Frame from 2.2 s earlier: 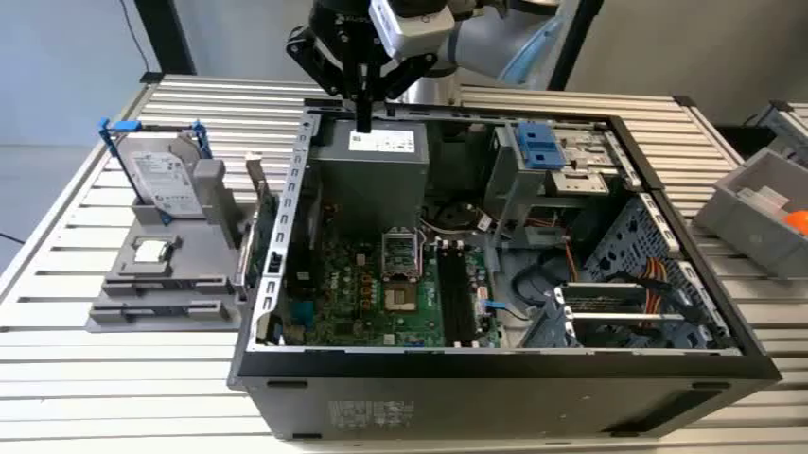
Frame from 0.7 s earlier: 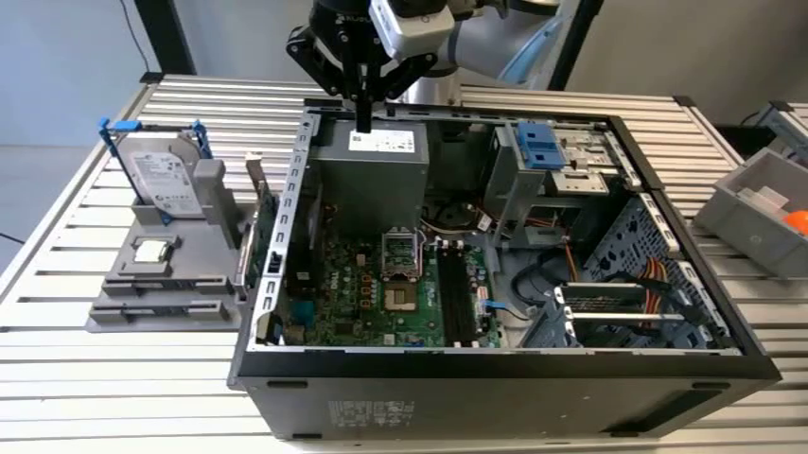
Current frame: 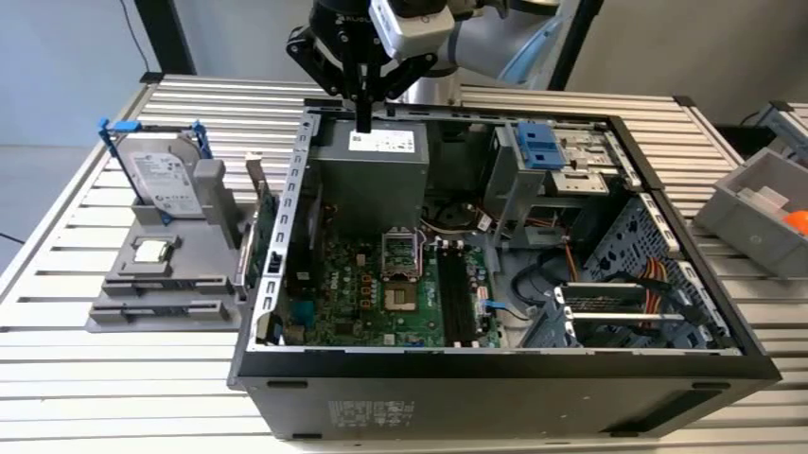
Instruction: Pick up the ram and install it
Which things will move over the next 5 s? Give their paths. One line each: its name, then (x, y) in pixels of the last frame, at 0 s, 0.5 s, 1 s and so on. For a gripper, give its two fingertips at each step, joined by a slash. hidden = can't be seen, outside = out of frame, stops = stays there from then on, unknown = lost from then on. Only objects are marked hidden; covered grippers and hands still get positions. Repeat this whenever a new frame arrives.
gripper: (365, 128)/(365, 128) (365, 128)/(365, 128) (365, 128)/(365, 128) (365, 128)/(365, 128) (358, 128)/(358, 128) (351, 128)/(351, 128) (347, 128)/(347, 128) (340, 127)/(340, 127) (333, 127)/(333, 127) (327, 127)/(327, 127) (321, 127)/(321, 127)

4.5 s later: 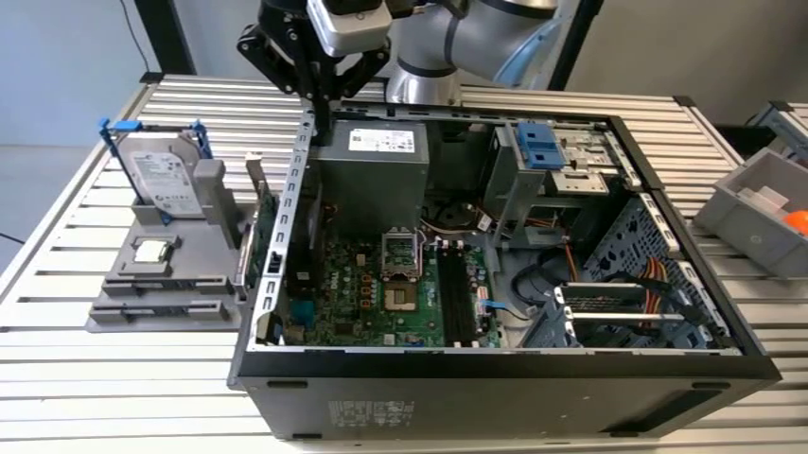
gripper: (327, 127)/(327, 127) (321, 127)/(321, 127) (314, 126)/(314, 126) (308, 126)/(308, 126) (302, 126)/(302, 126) (295, 126)/(295, 126) (288, 125)/(288, 125) (280, 125)/(280, 125) (273, 125)/(273, 125) (266, 125)/(266, 125) (260, 124)/(260, 124)

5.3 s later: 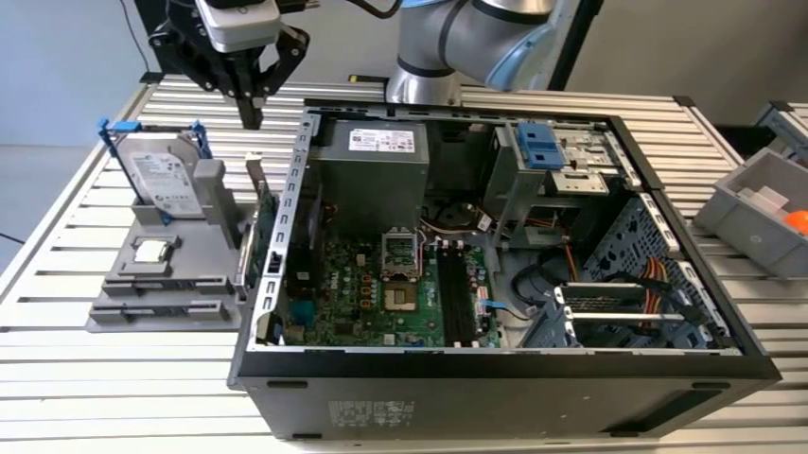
gripper: (256, 124)/(256, 124) (248, 124)/(248, 124) (241, 124)/(241, 124) (234, 124)/(234, 124) (227, 123)/(227, 123) (221, 123)/(221, 123) (215, 123)/(215, 123) (209, 123)/(209, 123) (201, 122)/(201, 122) (196, 122)/(196, 122) (192, 122)/(192, 122)

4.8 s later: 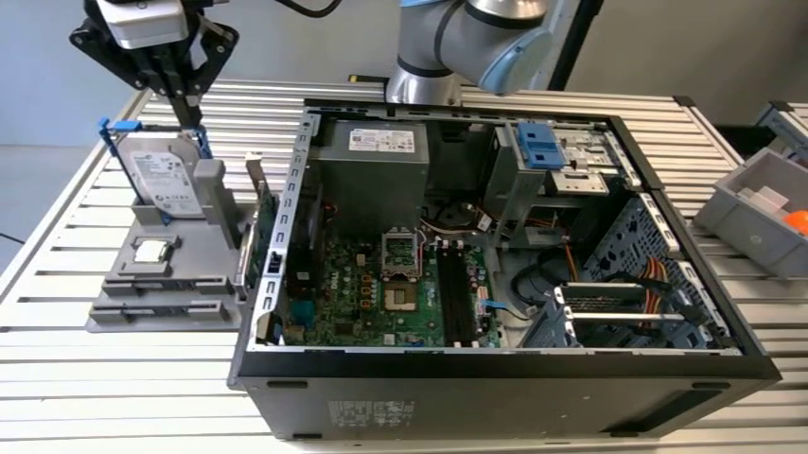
gripper: (194, 122)/(194, 122) (190, 122)/(190, 122) (185, 122)/(185, 122) (181, 121)/(181, 121) (177, 120)/(177, 120) (175, 120)/(175, 120) (172, 120)/(172, 120) (170, 120)/(170, 120) (167, 120)/(167, 120) stops

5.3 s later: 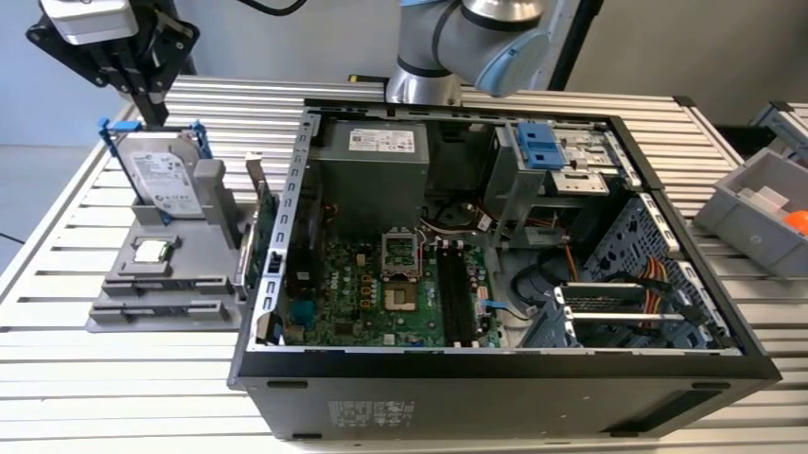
gripper: (159, 119)/(159, 119) (155, 119)/(155, 119) (152, 119)/(152, 119) (150, 119)/(150, 119) (150, 119)/(150, 119) (145, 119)/(145, 119) (135, 120)/(135, 120) (132, 124)/(132, 124) (129, 128)/(129, 128) stops

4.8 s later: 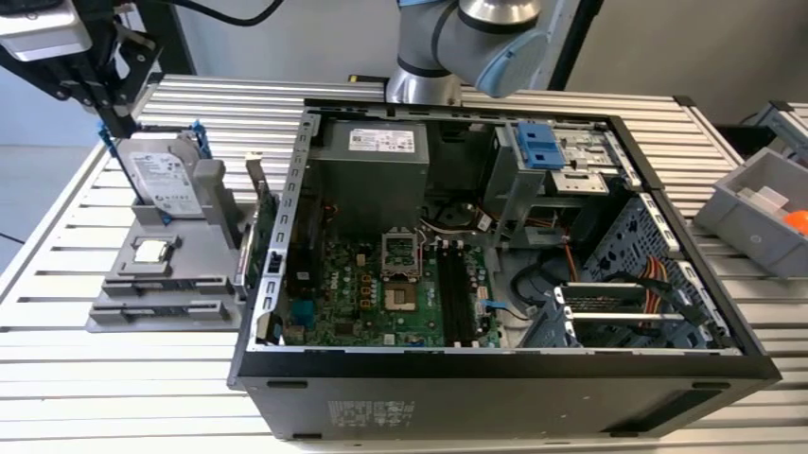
gripper: (126, 131)/(126, 131) (124, 134)/(124, 134) (122, 136)/(122, 136) (121, 138)/(121, 138) (119, 140)/(119, 140) (115, 146)/(115, 146) (110, 154)/(110, 154) (104, 164)/(104, 164) (99, 173)/(99, 173) stops

